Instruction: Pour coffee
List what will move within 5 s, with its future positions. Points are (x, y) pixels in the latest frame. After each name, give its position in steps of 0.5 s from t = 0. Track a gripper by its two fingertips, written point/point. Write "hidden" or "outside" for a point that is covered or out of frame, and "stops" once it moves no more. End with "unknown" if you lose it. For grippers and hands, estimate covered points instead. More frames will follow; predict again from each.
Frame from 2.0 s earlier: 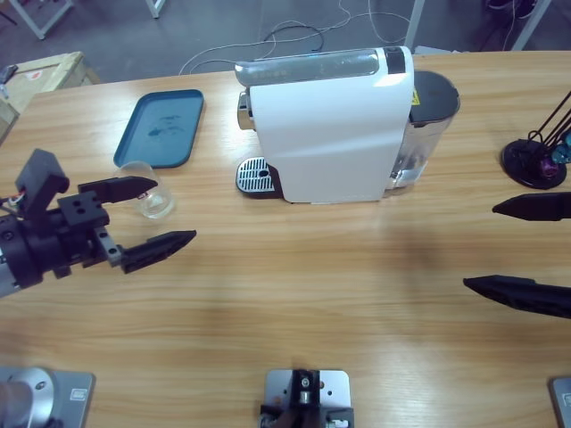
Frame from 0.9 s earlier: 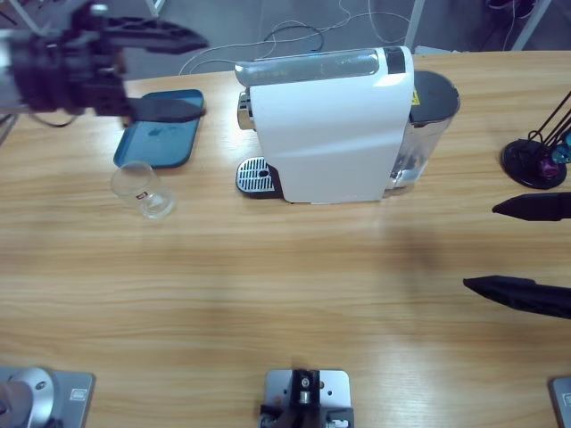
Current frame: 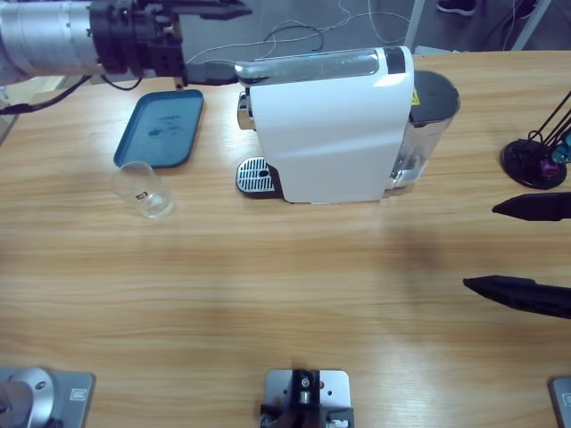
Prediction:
silver coffee machine lever: (308, 67) (311, 49) (323, 23) (342, 20) (361, 18) (372, 16) stops
left gripper: (252, 12)/(249, 73) (252, 13)/(251, 41) (218, 22)/(223, 24) (138, 75)/(156, 85) (58, 129)/(89, 146) (9, 161)/(48, 182) stops

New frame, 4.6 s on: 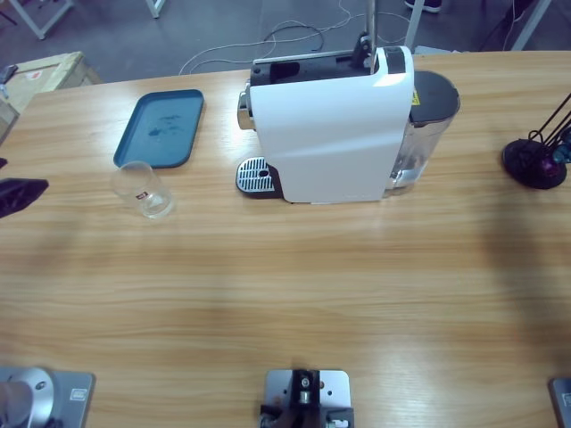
blue coffee capsule: (569, 140) (569, 140) (569, 140) (569, 140) (569, 140) (569, 140) hidden hidden hidden (340, 71) (246, 46)
left gripper: (7, 161)/(49, 184) (5, 161)/(44, 183) (2, 160)/(39, 182) (0, 160)/(35, 181) (0, 160)/(35, 181) (0, 160)/(35, 181) (0, 160)/(35, 181) (0, 160)/(35, 181) (0, 159)/(33, 180) (0, 159)/(32, 180) (0, 158)/(28, 179)
right gripper: outside outside outside outside outside outside outside outside outside (350, 60)/(340, 90) (256, 37)/(250, 57)

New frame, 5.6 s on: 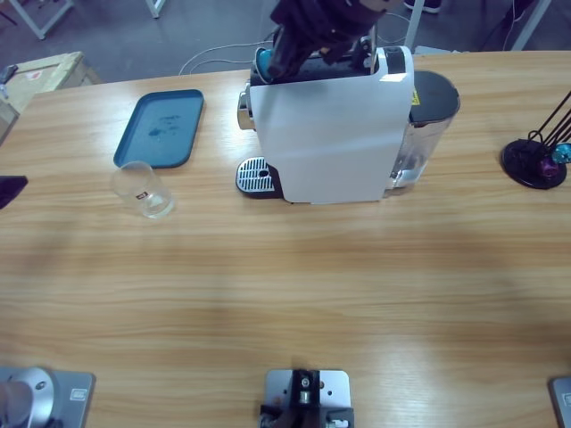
silver coffee machine lever: (372, 16) (372, 16) (372, 16) (372, 16) (372, 16) (372, 16) (353, 17) (328, 19) (309, 59) (308, 67) (308, 67)
left gripper: (0, 158)/(28, 179) (0, 157)/(25, 179) (0, 157)/(23, 178) (0, 157)/(23, 178) (0, 157)/(23, 178) (0, 157)/(23, 178) (0, 157)/(23, 178) (0, 157)/(23, 178) (0, 157)/(23, 178) (0, 157)/(24, 178) (48, 155)/(84, 168)
right gripper: (275, 55)/(270, 76) (279, 58)/(275, 77) (280, 52)/(276, 71) (276, 35)/(271, 52) outside outside outside outside (260, 49)/(257, 60) (260, 66)/(257, 77) outside

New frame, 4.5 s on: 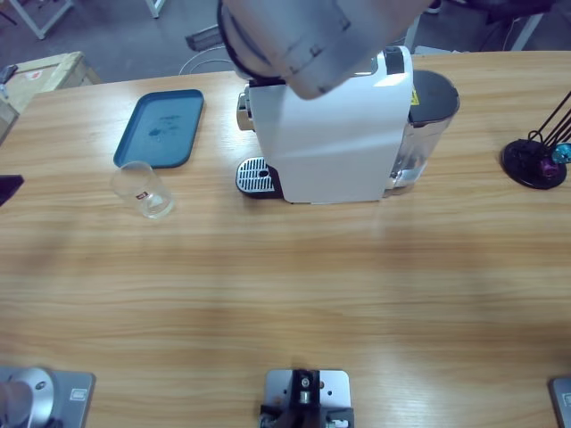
clear glass cup: (143, 190) (143, 190) (143, 190) (141, 187) (138, 185) (158, 179) (195, 172) (230, 161) (243, 156) stops
left gripper: (0, 157)/(24, 178) (48, 155)/(84, 168) (96, 152)/(144, 158) (108, 163)/(153, 170) (119, 174)/(162, 182) (141, 175)/(181, 183) (181, 166)/(214, 182) (219, 155)/(246, 174) (226, 157)/(254, 179) (217, 167)/(249, 196) (109, 165)/(144, 194)

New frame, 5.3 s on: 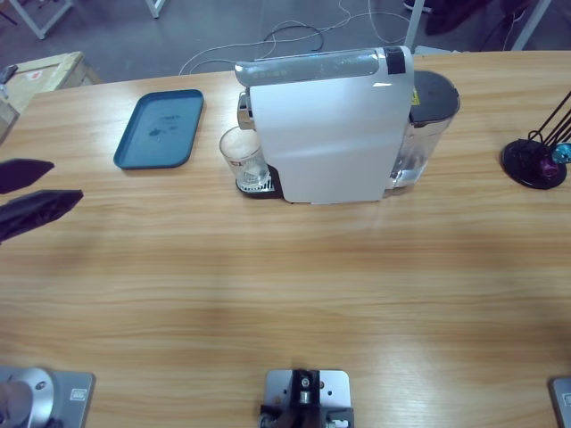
left gripper: (54, 165)/(84, 193) (68, 184)/(95, 210) (68, 184)/(96, 210) (68, 184)/(96, 210) (66, 181)/(97, 210) (64, 178)/(99, 210) (62, 175)/(100, 210) stops
right gripper: (427, 27)/(427, 35) (402, 25)/(403, 33) (395, 36)/(397, 43) (389, 40)/(391, 48) outside outside outside (415, 29)/(416, 36) (400, 27)/(401, 34) (386, 39)/(389, 47) (386, 41)/(389, 49)

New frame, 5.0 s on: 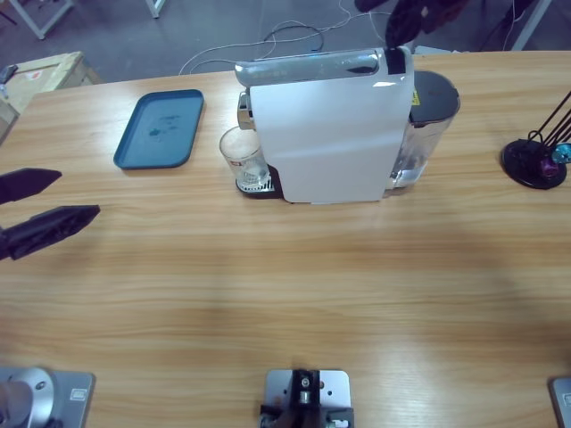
left gripper: (62, 173)/(100, 208) (62, 173)/(100, 208) (62, 173)/(100, 208) (62, 173)/(100, 208) (62, 172)/(100, 206) (72, 173)/(108, 206) (85, 179)/(115, 212) (102, 182)/(133, 213) (106, 181)/(137, 211) (112, 177)/(149, 211) (113, 177)/(150, 211)
right gripper: (386, 41)/(389, 49) (391, 45)/(393, 53) outside outside outside (569, 166)/(544, 233) (569, 174)/(540, 246) (566, 177)/(526, 249) (558, 179)/(515, 251) (545, 181)/(503, 253) (541, 183)/(500, 254)

